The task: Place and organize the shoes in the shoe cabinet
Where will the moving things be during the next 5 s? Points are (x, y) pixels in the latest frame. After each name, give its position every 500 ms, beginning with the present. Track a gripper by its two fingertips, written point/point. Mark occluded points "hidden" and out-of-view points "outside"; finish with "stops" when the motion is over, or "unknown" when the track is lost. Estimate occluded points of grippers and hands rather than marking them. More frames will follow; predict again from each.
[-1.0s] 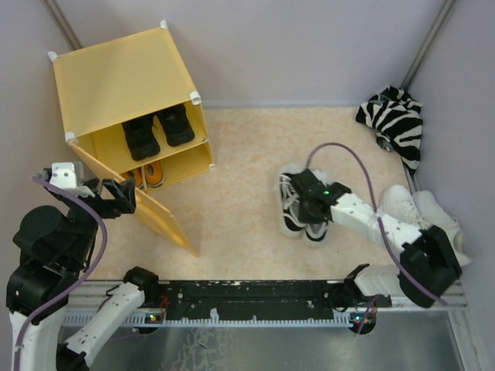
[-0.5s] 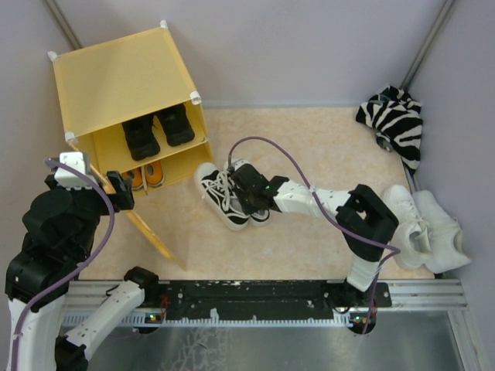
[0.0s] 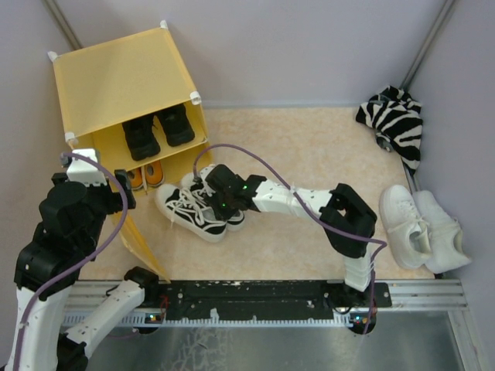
black sneaker with white laces: (190, 213) (173, 189) (171, 173) (171, 165) stops
black sneaker with white laces: (213, 200) (197, 181) (195, 169) (195, 162) (195, 162) (195, 162) (194, 160) (190, 146) stops
robot's left gripper: (93, 183)/(129, 181) (92, 185)/(129, 183) (89, 189)/(126, 187) (83, 188)/(120, 185) (91, 170)/(128, 166) (97, 174)/(133, 171) (93, 177)/(129, 173) (90, 180)/(126, 175) (89, 185)/(125, 180) stops
robot's right gripper: (218, 216)/(219, 215) (195, 194)/(196, 194) (193, 178)/(193, 178) (185, 171)/(198, 166) (207, 185)/(220, 180) (210, 197)/(220, 194) (206, 184)/(214, 182) (203, 168)/(211, 167) (210, 180)/(220, 178) (180, 189)/(190, 184) (177, 184)/(184, 181)

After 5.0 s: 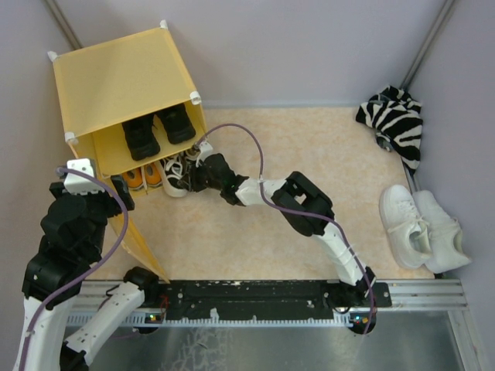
black sneaker with white laces: (171, 165) (172, 160) (171, 157) (169, 153) (169, 151) (169, 151) (169, 151) hidden hidden hidden hidden
yellow cabinet door: (121, 220) (121, 220) (121, 220) (121, 220) (127, 213) (138, 200) (145, 187) (148, 170) (147, 152) (145, 146) (145, 145)
robot's left gripper: (89, 186)/(125, 182) (89, 186)/(125, 182) (90, 186)/(126, 182) (90, 186)/(126, 182) (93, 182)/(129, 177) (123, 145)/(155, 141) (94, 133)/(126, 135) (151, 168)/(178, 167) (155, 149)/(183, 143) (158, 145)/(186, 140) unknown
robot's right gripper: (179, 183)/(183, 181) (185, 173)/(185, 173) (179, 165)/(180, 164) (175, 165)/(182, 162) (198, 176)/(213, 170) (243, 170)/(260, 166) (254, 178)/(272, 173) (260, 170)/(278, 167) (265, 174)/(284, 172) (268, 176)/(287, 174) unknown

